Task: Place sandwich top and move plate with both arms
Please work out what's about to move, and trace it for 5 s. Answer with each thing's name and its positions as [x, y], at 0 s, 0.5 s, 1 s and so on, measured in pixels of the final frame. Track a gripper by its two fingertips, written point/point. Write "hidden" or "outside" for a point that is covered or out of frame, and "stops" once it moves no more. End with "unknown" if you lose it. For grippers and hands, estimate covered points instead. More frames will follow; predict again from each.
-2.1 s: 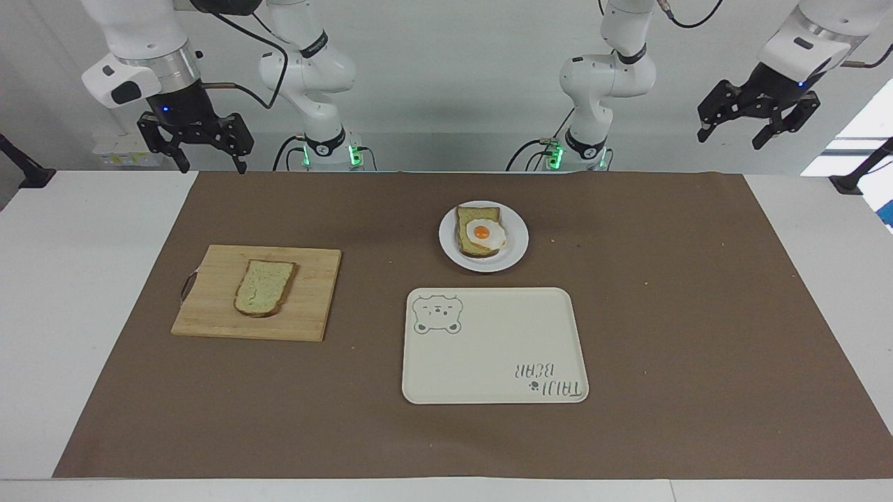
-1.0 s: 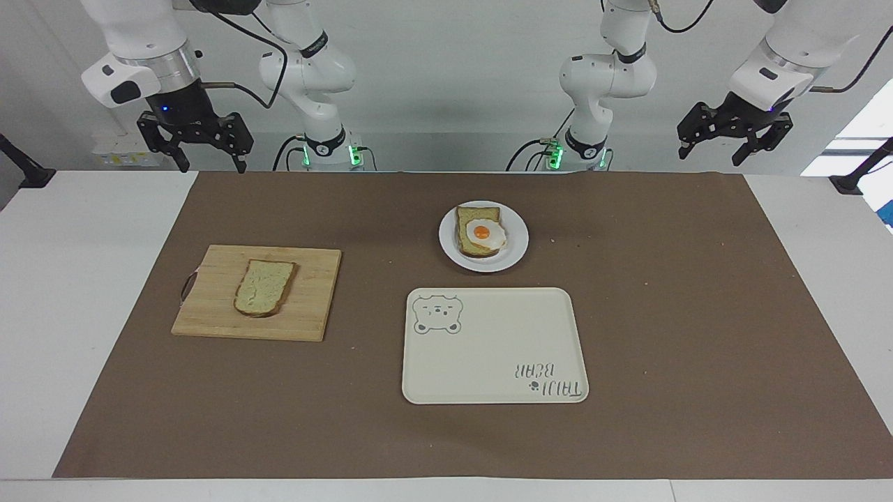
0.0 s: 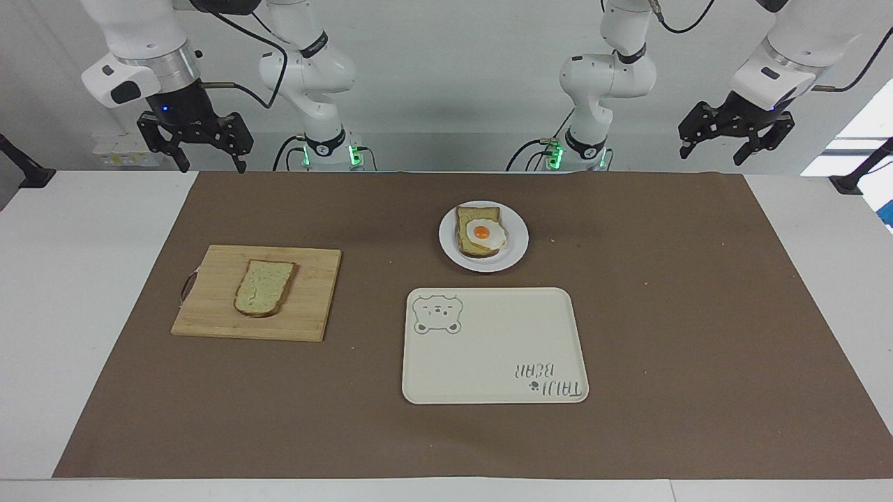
robot's left gripper: [686, 154]/[736, 159] [686, 154]/[735, 159] [685, 153]/[735, 159] [685, 153]/[735, 159] [685, 153]/[735, 159] [695, 154]/[744, 158] [696, 161]/[746, 165] [704, 175]/[757, 178] [695, 178]/[748, 181] [687, 182]/[738, 186] [687, 183]/[738, 187]
robot's right gripper: [187, 168]/[240, 170] [188, 169]/[241, 170] [188, 169]/[241, 170] [188, 169]/[241, 170] [188, 167]/[241, 169] [190, 168]/[243, 169] [192, 168]/[244, 169] [197, 185]/[248, 186] [203, 222]/[251, 224] [205, 268]/[249, 268] [216, 287]/[257, 286]

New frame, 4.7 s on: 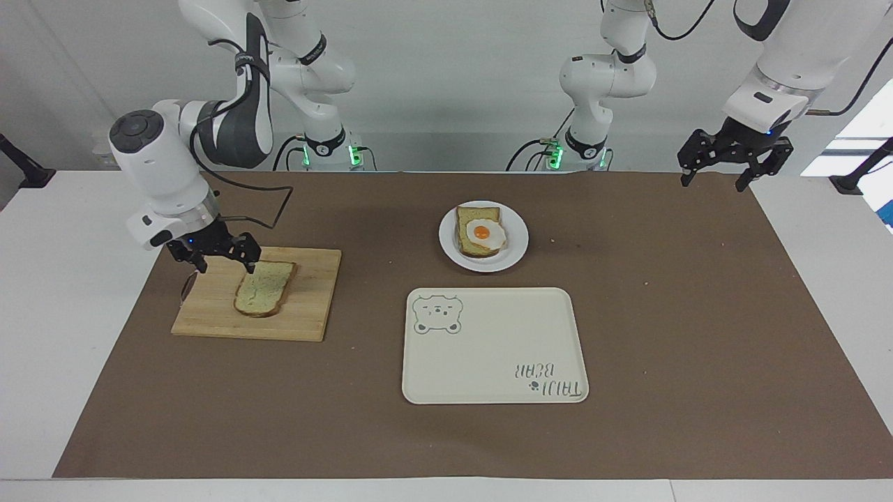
plain bread slice: [265, 287] [265, 287] [265, 287] [265, 287] [269, 287] [271, 287] [273, 285] [283, 272] [315, 262] [375, 253] [442, 238]
robot's right gripper: [210, 277]/[254, 277] [223, 292]/[262, 290] [228, 295]/[265, 291] [234, 296]/[269, 292] [245, 298]/[254, 296] [246, 297]/[252, 297] [249, 294]/[254, 293] [257, 276]/[261, 275] [302, 264]/[306, 263] [382, 253]/[387, 252] [444, 236]/[449, 235]

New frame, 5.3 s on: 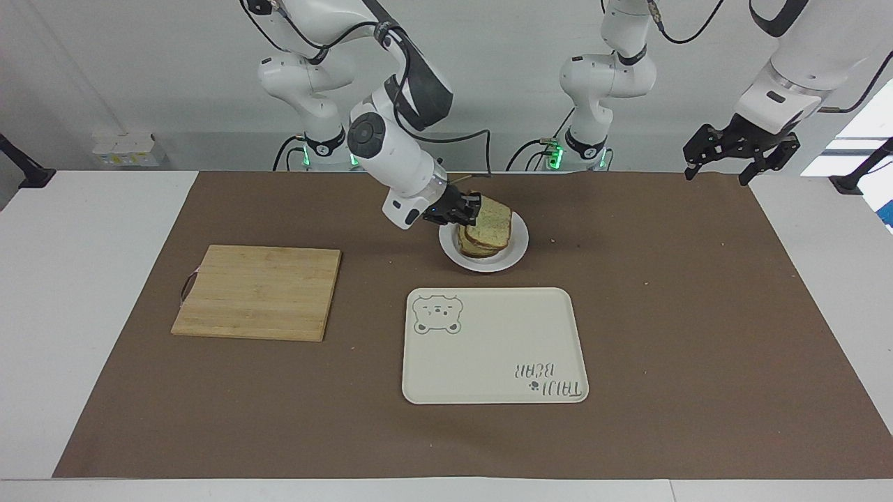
robot's left gripper: [691, 175]/[742, 180] [691, 175]/[742, 180] [691, 175]/[742, 179] [691, 175]/[742, 179] [691, 175]/[742, 179] [691, 175]/[742, 179] [689, 175]/[739, 180] [689, 173]/[739, 177] [657, 166]/[702, 175] [595, 186]/[631, 200] [550, 204]/[571, 223]
robot's right gripper: [473, 222]/[478, 221] [473, 217]/[478, 215] [471, 225]/[475, 224] [468, 235]/[474, 233] [436, 251]/[469, 240] [382, 263]/[422, 254] [337, 259]/[381, 253] [294, 218]/[342, 216] [240, 199]/[287, 201] [195, 179]/[245, 181] [197, 176]/[249, 178]

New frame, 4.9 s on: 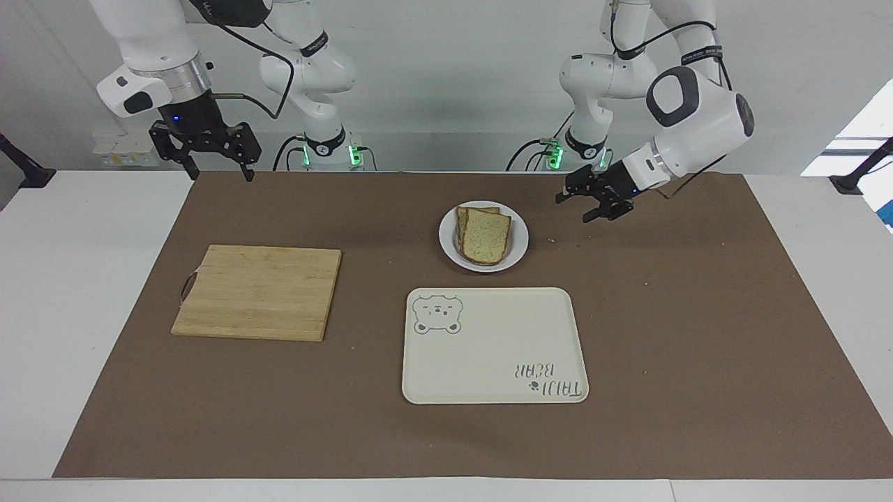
plain bread slice: [486, 237] [486, 237] [486, 237] [486, 237] [486, 237] [487, 233] [494, 234] [506, 241] [519, 278] [519, 323] [511, 338]
white round plate: [483, 236] [483, 236] [483, 236] [483, 236] [483, 236] [483, 233] [484, 235] [494, 242] [506, 279] [506, 324] [499, 338]
bread slice with egg: [479, 231] [479, 231] [479, 231] [479, 231] [479, 231] [479, 228] [479, 230] [488, 237] [499, 273] [496, 316] [488, 330]
robot's left gripper: [558, 202]/[582, 220] [536, 217]/[549, 233] [528, 228]/[537, 243] [524, 233]/[528, 240] [522, 233]/[525, 238] [518, 235]/[520, 238] [520, 238]/[520, 239] [538, 249]/[538, 249] [551, 281]/[551, 282] [549, 323]/[549, 323] [542, 330]/[543, 330]
robot's right gripper: [197, 176]/[248, 178] [198, 176]/[250, 178] [196, 169]/[247, 171] [189, 158]/[242, 159] stops

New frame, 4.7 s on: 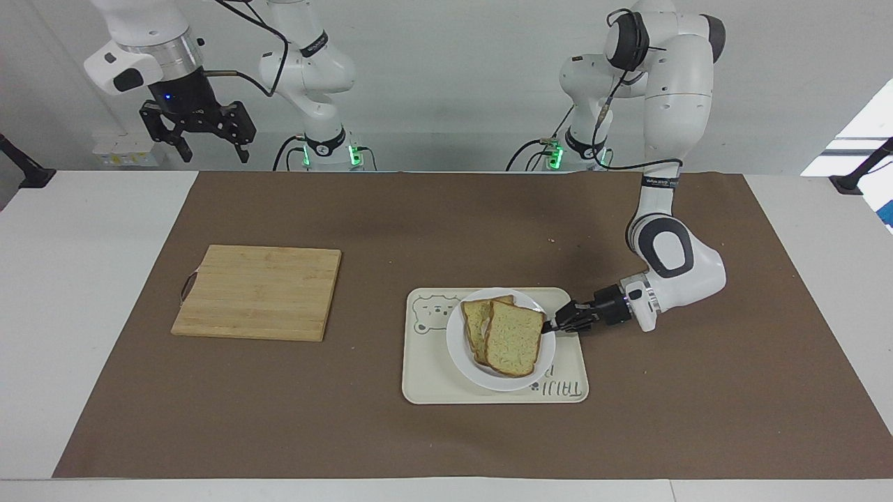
robot's left gripper: [544, 330]/[544, 331] [539, 329]/[539, 330] [538, 325]/[546, 331] [584, 309]/[602, 319] [651, 264]/[689, 276] [701, 200]/[752, 211] [705, 171]/[756, 176] [700, 165]/[750, 169] stops

